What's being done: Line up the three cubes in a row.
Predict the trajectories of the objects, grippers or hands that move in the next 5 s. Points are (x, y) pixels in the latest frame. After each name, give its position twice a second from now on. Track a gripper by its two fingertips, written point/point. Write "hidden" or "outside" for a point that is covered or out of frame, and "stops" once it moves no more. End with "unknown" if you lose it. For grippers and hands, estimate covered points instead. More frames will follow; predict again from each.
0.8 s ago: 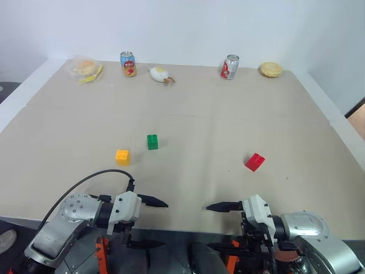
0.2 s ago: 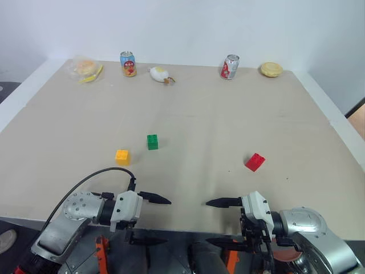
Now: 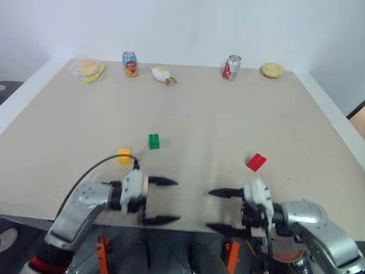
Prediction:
red cube: (255, 162) (255, 162) (255, 161) (240, 157) (220, 172) (216, 177) stops
green cube: (154, 142) (153, 142) (152, 142) (149, 142) (151, 142) (152, 142) (152, 142) (152, 142) (153, 142) (159, 142) (171, 157)
left gripper: (179, 184)/(181, 217) (204, 141)/(218, 167) (213, 131)/(229, 156) (191, 146)/(200, 172) (167, 159)/(170, 186) (155, 140)/(160, 166) (150, 127)/(155, 149) (151, 132)/(155, 148) (154, 137)/(156, 149) (160, 137)/(161, 149) (174, 151)/(173, 164)
right gripper: (208, 193)/(205, 224) (251, 153)/(239, 170) (257, 153)/(245, 163) (240, 151)/(231, 163) (217, 165)/(214, 179) (208, 158)/(208, 181) (202, 147)/(201, 175) (202, 143)/(198, 171) (206, 136)/(199, 162) (214, 136)/(207, 163) (221, 147)/(216, 176)

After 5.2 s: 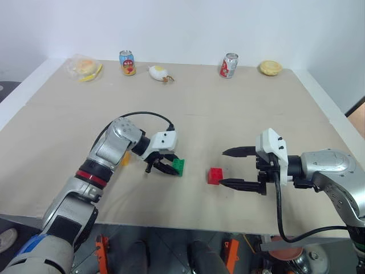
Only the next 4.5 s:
green cube: (177, 167) (182, 171) (186, 175) stops
yellow cube: (122, 157) hidden hidden (120, 156) (123, 155) (122, 156) (126, 155) (144, 163) (154, 173) (155, 172)
left gripper: (180, 162)/(179, 174) (184, 165)/(184, 178) (187, 168)/(188, 182) (186, 148)/(186, 174) (122, 137)/(123, 158) (123, 145)/(124, 162) (127, 151)/(129, 163) (145, 158)/(147, 172) (156, 167)/(156, 182) (156, 166)/(157, 181)
right gripper: (222, 153)/(218, 182) (222, 154)/(218, 182) (223, 155)/(218, 183) (222, 150)/(218, 179) (201, 139)/(198, 168) (199, 138)/(195, 166) (198, 137)/(193, 165) (202, 136)/(196, 163) (205, 136)/(199, 163) (205, 136)/(200, 163)

